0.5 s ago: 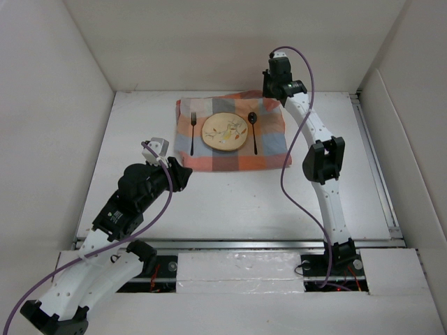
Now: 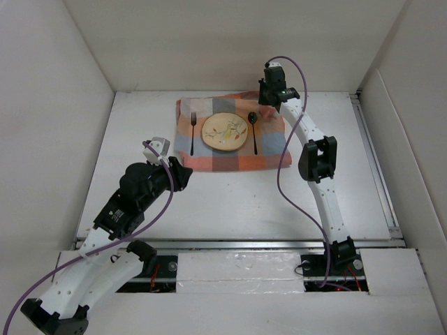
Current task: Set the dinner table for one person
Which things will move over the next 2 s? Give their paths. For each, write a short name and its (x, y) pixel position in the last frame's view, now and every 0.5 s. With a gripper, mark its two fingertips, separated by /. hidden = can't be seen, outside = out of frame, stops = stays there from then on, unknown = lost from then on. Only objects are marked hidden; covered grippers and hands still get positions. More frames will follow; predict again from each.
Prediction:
robot's left gripper: (184, 167)/(192, 169) (183, 167)/(191, 168) (178, 166)/(193, 168) (154, 163)/(177, 161) unknown
robot's right gripper: (263, 100)/(263, 100) (257, 90)/(269, 91) (267, 67)/(289, 70) (315, 109)/(337, 116) unknown

